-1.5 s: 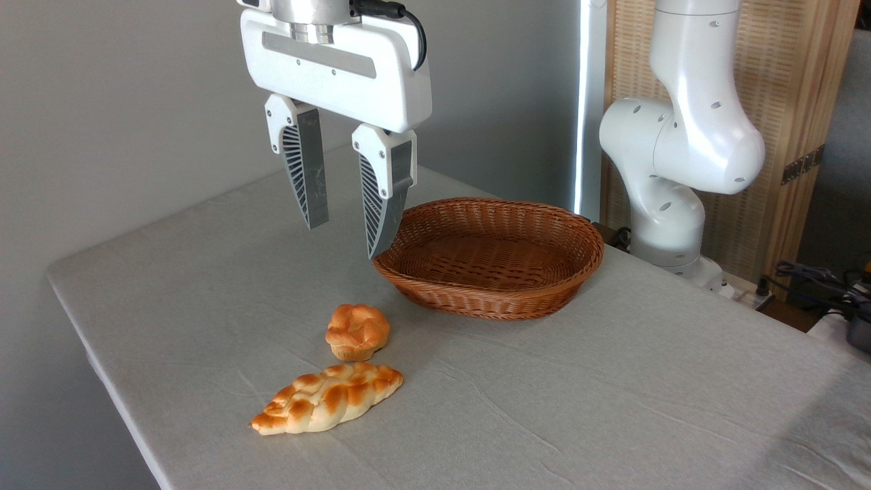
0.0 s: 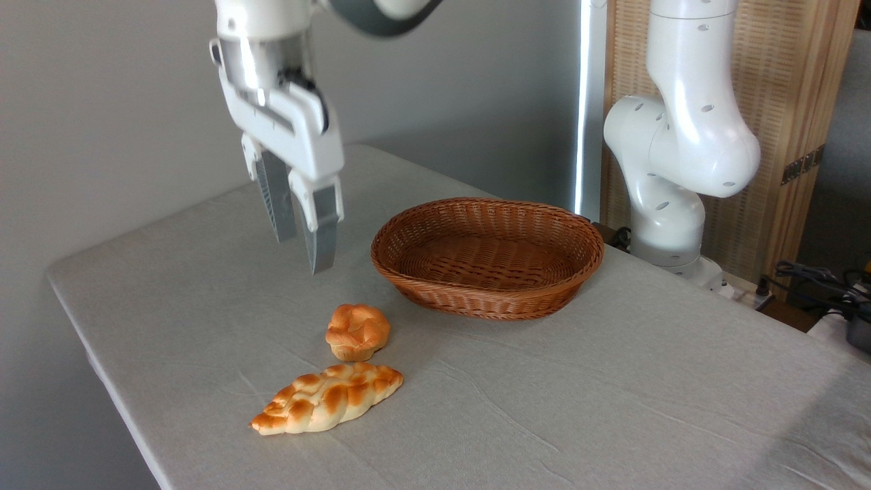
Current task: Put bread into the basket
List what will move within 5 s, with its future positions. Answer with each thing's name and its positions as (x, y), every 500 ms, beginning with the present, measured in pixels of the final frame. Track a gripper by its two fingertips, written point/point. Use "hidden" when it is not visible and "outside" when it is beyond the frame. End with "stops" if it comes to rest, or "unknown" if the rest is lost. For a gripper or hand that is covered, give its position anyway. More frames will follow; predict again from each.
small round bread roll: (358, 332) (358, 332) (358, 332) (358, 332) (358, 332) (352, 328) (329, 309) (373, 210) (440, 219) (439, 232) (444, 241)
robot gripper: (286, 240)/(321, 271) (317, 271)/(348, 298) (348, 303)/(374, 325) (345, 318)/(370, 342) (347, 324)/(364, 344) (347, 323)/(356, 334) (327, 299)/(331, 305) (372, 203)/(377, 207) (435, 214)/(440, 218) (435, 228)/(440, 234) (431, 230)/(439, 240)

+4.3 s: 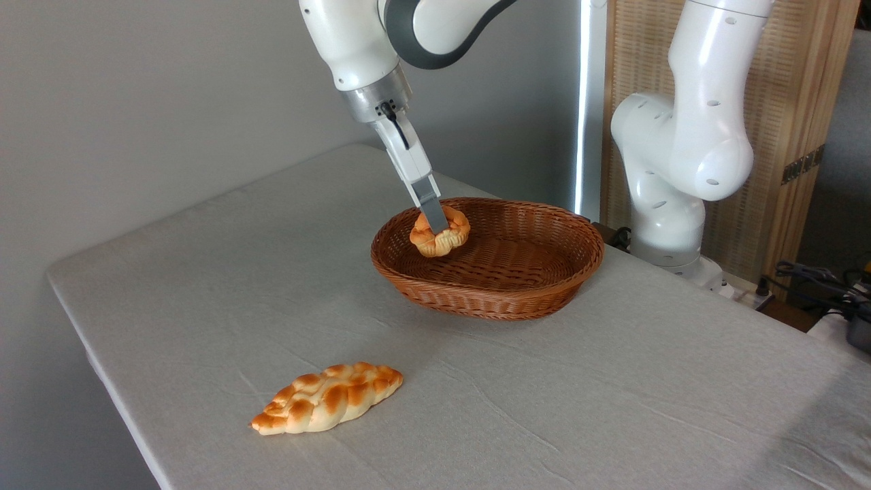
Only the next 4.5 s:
small round bread roll: (440, 230) (438, 235) (452, 249) stops
robot gripper: (435, 226)/(441, 231) (434, 231)/(440, 237) (427, 227)/(437, 245) (389, 222)/(410, 244) (350, 216)/(382, 242) (312, 211)/(355, 241) stops

